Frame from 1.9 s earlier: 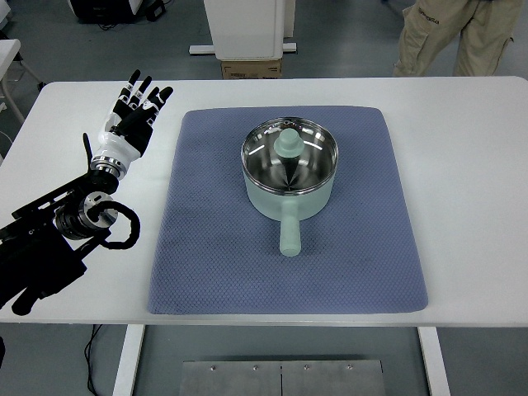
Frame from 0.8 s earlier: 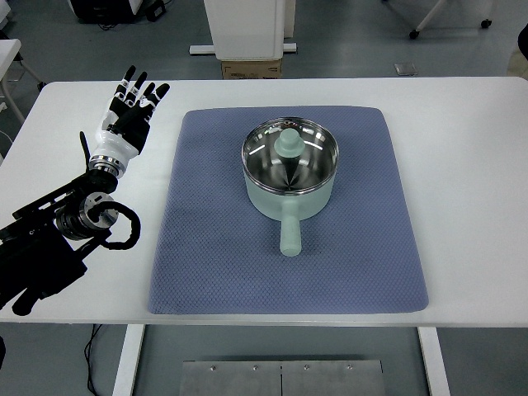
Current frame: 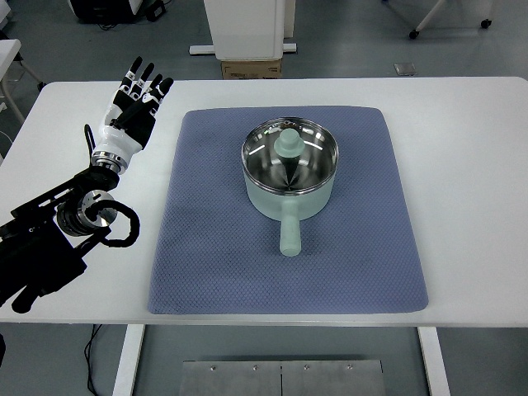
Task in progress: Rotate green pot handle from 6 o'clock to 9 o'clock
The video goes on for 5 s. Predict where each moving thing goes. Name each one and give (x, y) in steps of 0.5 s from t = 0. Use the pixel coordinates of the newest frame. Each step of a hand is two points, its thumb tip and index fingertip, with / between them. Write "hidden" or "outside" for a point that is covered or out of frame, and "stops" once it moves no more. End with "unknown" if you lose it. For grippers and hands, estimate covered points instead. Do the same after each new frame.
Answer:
black and white robot hand: (170, 80)/(139, 59) (185, 60)/(155, 21) (206, 40)/(176, 0) (247, 29)/(225, 0) (291, 82)/(317, 17) (335, 148)/(415, 37) (337, 202)/(442, 101) (314, 251)/(425, 193) (300, 268)/(416, 226) (308, 267)/(428, 212) (305, 268)/(421, 217)

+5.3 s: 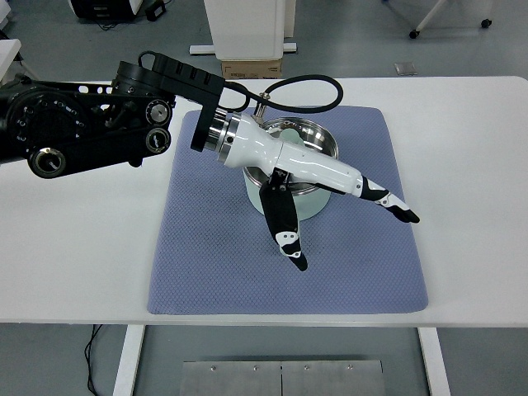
green pot with lid: (290, 175) (290, 175) (290, 175) (289, 175) (289, 175) (289, 174) (285, 174) (279, 174) (273, 172) (269, 170) (264, 166)
black and white robot hand: (304, 268)/(417, 220) (271, 293)/(375, 283) (256, 296)/(355, 294) (253, 282)/(345, 286) (239, 264)/(327, 276) (226, 247)/(309, 266) (209, 239)/(288, 262) (190, 233)/(266, 259) (170, 221)/(242, 251) (152, 208)/(222, 241) (137, 196)/(205, 230)

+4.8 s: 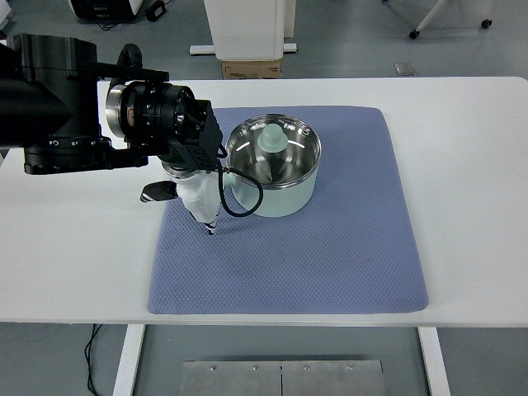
black and white robot hand: (143, 200)/(210, 233) (129, 192)/(197, 226) (119, 187)/(186, 223) (113, 181)/(178, 217) (111, 172)/(176, 210) (110, 173)/(173, 210) (125, 182)/(189, 221) (188, 230)/(267, 259) (275, 225)/(374, 210) (302, 140)/(386, 76) (295, 76)/(346, 6)

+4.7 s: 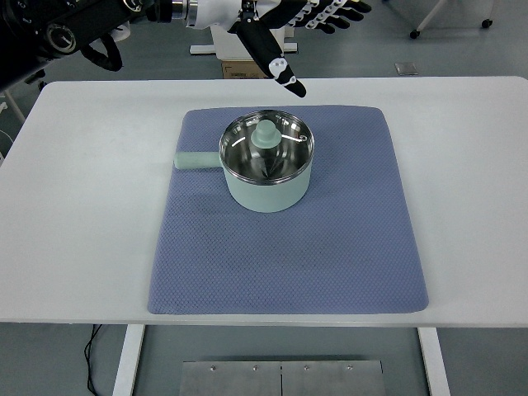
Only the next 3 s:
black and white robot hand: (303, 94)/(369, 8) (290, 65)/(333, 5) (278, 36)/(297, 2) (262, 15)/(258, 0) (226, 31)/(202, 0) (205, 55)/(176, 30) (196, 73)/(168, 54)

